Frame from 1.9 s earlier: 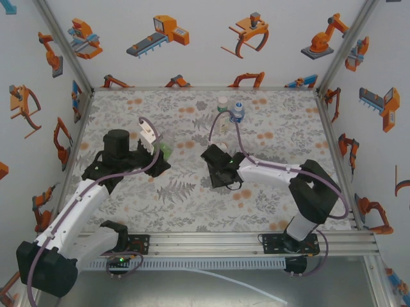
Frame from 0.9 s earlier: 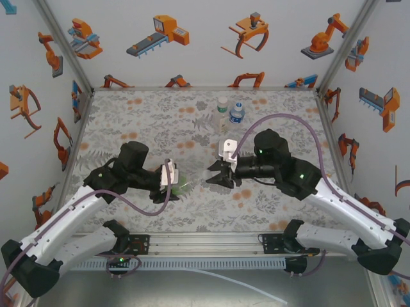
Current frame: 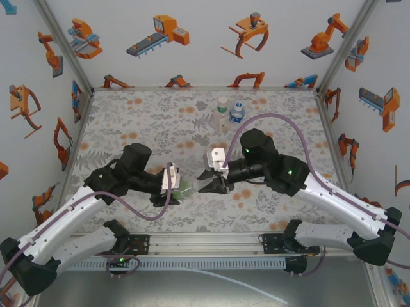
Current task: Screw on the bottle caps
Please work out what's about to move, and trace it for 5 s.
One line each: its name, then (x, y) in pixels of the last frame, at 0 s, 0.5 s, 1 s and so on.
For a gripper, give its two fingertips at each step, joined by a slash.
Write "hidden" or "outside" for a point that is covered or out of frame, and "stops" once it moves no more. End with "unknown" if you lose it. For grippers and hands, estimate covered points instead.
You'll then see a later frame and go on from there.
clear bottle with green liquid: (183, 189) (183, 188) (182, 186) (183, 181) (184, 181) (185, 182) (186, 183) (184, 182) (183, 180) (183, 183) (184, 187)
translucent bottle cap: (198, 185) (197, 183) (196, 180) (194, 173) (195, 174) (198, 176) (199, 178) (196, 175) (193, 171) (194, 174) (197, 179)
robot's left gripper: (186, 185)/(185, 200) (187, 185)/(186, 199) (186, 181)/(186, 195) (186, 174)/(187, 189) (190, 176)/(190, 191) (191, 181)/(190, 196) (191, 181)/(189, 196) (190, 182)/(188, 197) (187, 177)/(188, 191) (190, 180)/(190, 194) (192, 185)/(190, 200)
robot's right gripper: (195, 188)/(193, 177) (194, 187)/(192, 176) (190, 175)/(193, 167) (196, 159)/(202, 162) (195, 155)/(206, 150) (195, 185)/(194, 167) (194, 184)/(192, 172) (191, 182)/(190, 172) (194, 158)/(200, 159) (194, 155)/(203, 150) (189, 182)/(191, 167)

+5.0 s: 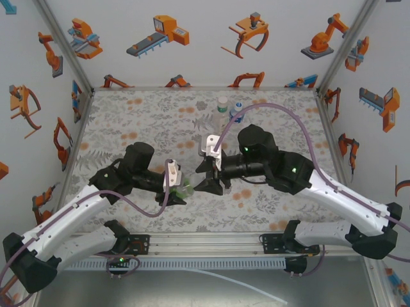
clear bottle with green liquid: (184, 187) (184, 186) (184, 185) (184, 179) (193, 159) (202, 131) (205, 122) stops
translucent bottle cap: (197, 179) (197, 179) (195, 178) (194, 172) (197, 166) hidden hidden hidden (205, 111) stops
robot's left gripper: (192, 185)/(190, 200) (192, 186)/(190, 201) (191, 184)/(190, 198) (187, 174)/(188, 189) (173, 152)/(184, 177) (154, 142)/(173, 157) (153, 144)/(172, 159) (153, 145)/(172, 159) (152, 144)/(172, 157) (131, 143)/(154, 150) (116, 145)/(139, 146)
robot's right gripper: (190, 182)/(191, 166) (188, 183)/(189, 170) (189, 172)/(192, 164) (191, 158)/(198, 157) (197, 139)/(205, 138) (200, 111)/(208, 109) (201, 105)/(208, 103) (199, 105)/(209, 102) (207, 103)/(225, 98) (252, 126)/(276, 123) (277, 151)/(299, 152)

